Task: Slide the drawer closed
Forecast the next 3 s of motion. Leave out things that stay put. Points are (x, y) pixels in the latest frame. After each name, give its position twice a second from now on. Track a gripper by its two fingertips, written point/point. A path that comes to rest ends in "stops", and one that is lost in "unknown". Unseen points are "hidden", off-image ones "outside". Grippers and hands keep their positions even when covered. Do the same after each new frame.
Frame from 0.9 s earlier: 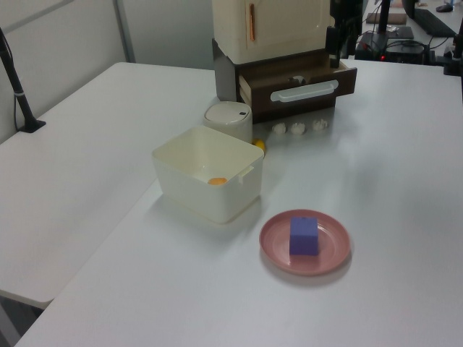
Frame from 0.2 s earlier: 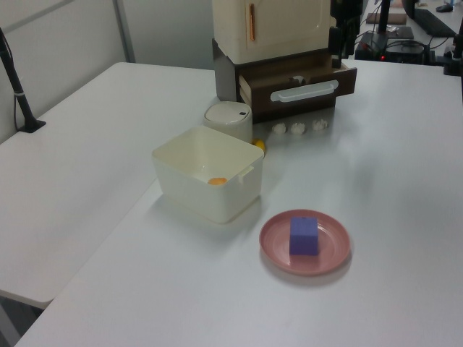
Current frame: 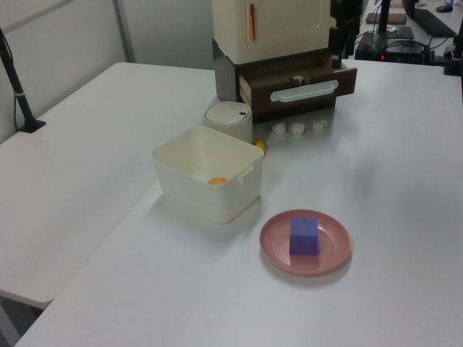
brown drawer with white handle: (297, 84) (297, 84) (297, 84) (295, 81) (286, 70) stops
robot gripper: (338, 69)/(340, 66) (335, 83)/(339, 81) (309, 102)/(316, 101) (302, 104)/(307, 104) (298, 87)/(303, 87) (306, 91)/(311, 90) (320, 89)/(323, 86)

